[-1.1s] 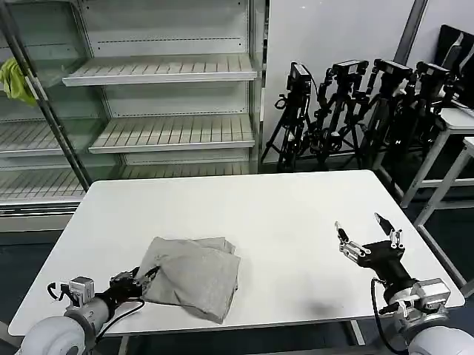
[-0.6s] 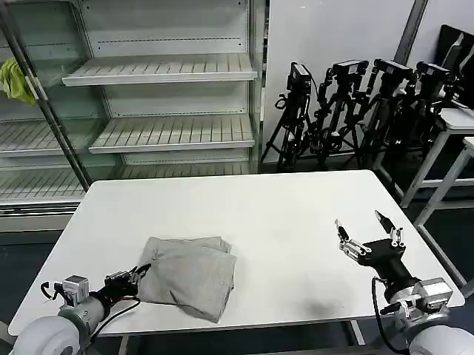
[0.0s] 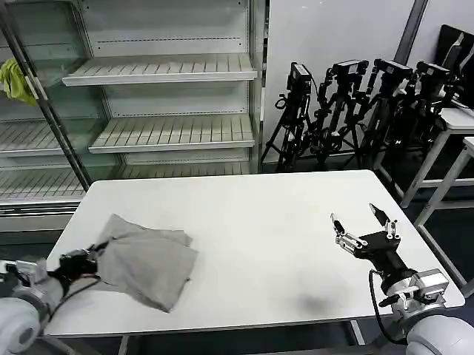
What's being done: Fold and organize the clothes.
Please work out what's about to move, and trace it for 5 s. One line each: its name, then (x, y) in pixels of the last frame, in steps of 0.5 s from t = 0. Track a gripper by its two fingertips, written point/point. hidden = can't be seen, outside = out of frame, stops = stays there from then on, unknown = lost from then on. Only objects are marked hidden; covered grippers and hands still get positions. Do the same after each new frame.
folded gray shirt: (146, 261) (75, 230) (60, 222) (92, 239) (143, 240) (178, 242) (187, 251) stops
robot's left gripper: (107, 243)/(108, 244) (38, 204)/(40, 204) (41, 203)/(43, 203) (122, 241)/(124, 242) (175, 241)/(176, 241) (195, 221)/(220, 232) (191, 199)/(217, 212) (134, 197)/(165, 208) (100, 211)/(134, 219) (92, 224)/(128, 231) (87, 228)/(123, 234)
robot's right gripper: (333, 210)/(366, 201) (331, 208)/(364, 199) (335, 210)/(368, 201) (341, 213)/(377, 204) (344, 223)/(379, 214) (344, 228)/(379, 219) (333, 228)/(364, 219) (282, 249)/(308, 241) (248, 272)/(273, 263) (225, 270)/(249, 262) (217, 260)/(224, 258)

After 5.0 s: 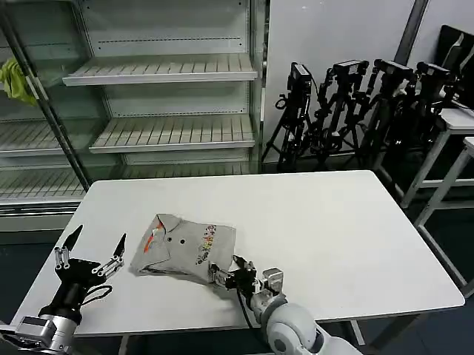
folded gray shirt: (187, 251) (186, 249) (203, 250) (235, 247) (259, 242) (266, 243) stops
robot's left gripper: (87, 228)/(124, 234) (87, 227)/(123, 233) (89, 226)/(125, 232) (99, 225)/(133, 231) (103, 223)/(137, 230) (109, 220)/(142, 228) (107, 199)/(141, 207) (105, 160)/(138, 171) (102, 150)/(136, 161) stops
robot's right gripper: (216, 261)/(226, 258) (218, 257)/(218, 257) (234, 257)/(234, 257) (275, 242)/(275, 242) (285, 234)/(308, 225) (300, 234)/(324, 224) (326, 209)/(355, 197) (378, 168)/(420, 158) (413, 161)/(463, 152) (421, 159)/outside (420, 162)/(471, 154)

